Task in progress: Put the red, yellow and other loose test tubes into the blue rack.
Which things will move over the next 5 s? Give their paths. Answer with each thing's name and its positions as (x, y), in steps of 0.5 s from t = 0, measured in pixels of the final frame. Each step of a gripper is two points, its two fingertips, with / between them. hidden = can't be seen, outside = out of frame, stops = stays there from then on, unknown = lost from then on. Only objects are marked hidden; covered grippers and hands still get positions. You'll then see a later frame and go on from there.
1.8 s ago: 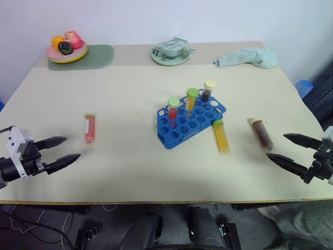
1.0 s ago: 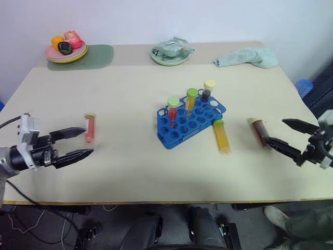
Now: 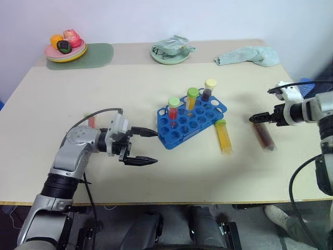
dark brown test tube with cream cap: (264, 135) (265, 132) (243, 107) (215, 91) (212, 91) (215, 93) (212, 96) (213, 98) stops
red test tube with light green cap: (91, 129) (86, 130) (84, 130) stops
left gripper: (159, 134)/(158, 161) (157, 139)/(156, 165) (152, 139)/(153, 165) (150, 136)/(152, 160) (147, 134)/(151, 159) (145, 134)/(149, 158) (147, 131)/(151, 155) (148, 130)/(152, 154) (154, 130)/(158, 154) (157, 134)/(162, 159) (157, 138)/(163, 163)
right gripper: (253, 116)/(249, 120) (255, 120)/(251, 124) (238, 94)/(232, 100) (220, 78)/(208, 81) (220, 78)/(207, 79) (225, 81)/(211, 81) (221, 87)/(208, 86) (227, 77)/(207, 82) (232, 90)/(212, 97) (223, 114)/(214, 119) (221, 125)/(216, 129)

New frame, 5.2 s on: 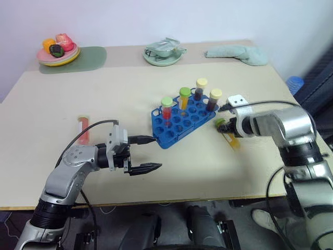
yellow test tube with green cap: (228, 134) (205, 126) (195, 104) (193, 101) (192, 101) (192, 101) (193, 101) (193, 101) (193, 101) (194, 102) (198, 105)
left gripper: (157, 139)/(162, 165) (155, 133)/(159, 158) (152, 132)/(157, 157) (151, 129)/(158, 153) (149, 123)/(159, 146) stops
right gripper: (222, 126)/(217, 130) (207, 115)/(195, 121) (200, 93)/(187, 97) (202, 88)/(185, 94) (204, 86)/(183, 97) (205, 89)/(183, 99) (201, 89)/(182, 100) (198, 91)/(182, 99) (197, 93)/(186, 97) (198, 94)/(187, 98) (203, 100)/(191, 103)

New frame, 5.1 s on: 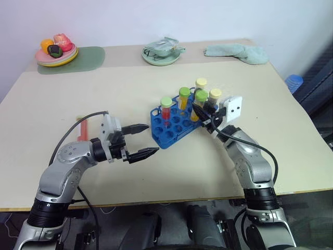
red test tube with light green cap: (82, 132) (82, 131) (84, 130) (84, 129) (83, 129) (82, 123) (123, 106) (170, 107) (185, 108) (186, 111) (187, 115)
left gripper: (149, 126)/(160, 148) (130, 115)/(134, 133) (97, 101)/(92, 112) (82, 112)/(67, 117) (92, 121)/(80, 124) (88, 114)/(81, 119) (125, 101)/(130, 105) (173, 101)/(178, 107) (186, 102)/(192, 109) (187, 106)/(193, 112) (188, 110)/(193, 116)
right gripper: (203, 101)/(192, 103) (205, 95)/(192, 109) (205, 88)/(197, 115) (191, 91)/(186, 119) (192, 93)/(186, 120) (193, 93)/(187, 120) (201, 101)/(193, 124) (232, 136)/(217, 152) (242, 146)/(226, 161) (240, 144)/(224, 160) (239, 142)/(222, 158)

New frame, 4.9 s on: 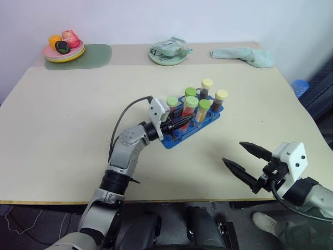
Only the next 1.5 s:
red test tube with light green cap: (187, 115) (187, 116) (181, 121) (182, 121)
left gripper: (188, 109)/(193, 116) (188, 111)/(193, 118) (171, 103)/(185, 120) (116, 130)/(129, 148)
right gripper: (239, 142)/(222, 158) (240, 140)/(222, 155) (237, 136)/(220, 152) (253, 142)/(236, 156)

